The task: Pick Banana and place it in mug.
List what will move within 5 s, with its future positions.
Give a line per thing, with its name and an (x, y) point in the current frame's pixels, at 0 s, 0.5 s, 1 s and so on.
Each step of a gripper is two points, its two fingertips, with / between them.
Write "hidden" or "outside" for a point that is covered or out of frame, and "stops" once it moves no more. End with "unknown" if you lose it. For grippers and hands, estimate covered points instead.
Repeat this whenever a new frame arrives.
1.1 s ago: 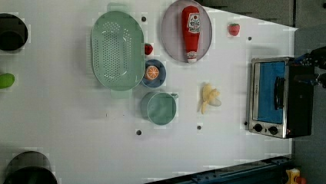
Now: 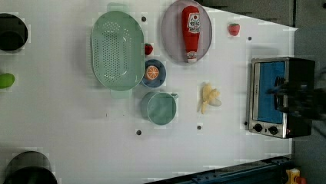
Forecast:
peeled toy banana: (209, 98) (209, 98) (209, 98) (210, 98) (219, 99) (237, 98) (272, 100) (239, 102) (206, 105) (173, 107) (163, 107)
black robot gripper: (266, 92)/(278, 109) (226, 99)/(241, 106) (209, 96)/(218, 98) (201, 101)/(208, 101) (210, 101)/(214, 101) (228, 101)/(231, 102) (262, 104)/(265, 105) (229, 106)/(232, 107) (196, 108)/(199, 109) (165, 109)/(167, 111) (158, 107)/(165, 110)

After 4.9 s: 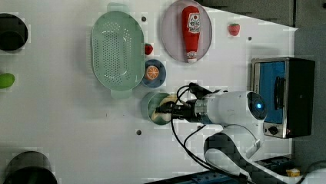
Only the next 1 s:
black robot gripper: (155, 109)/(159, 111) (168, 98)/(184, 107) (227, 98)/(244, 112)

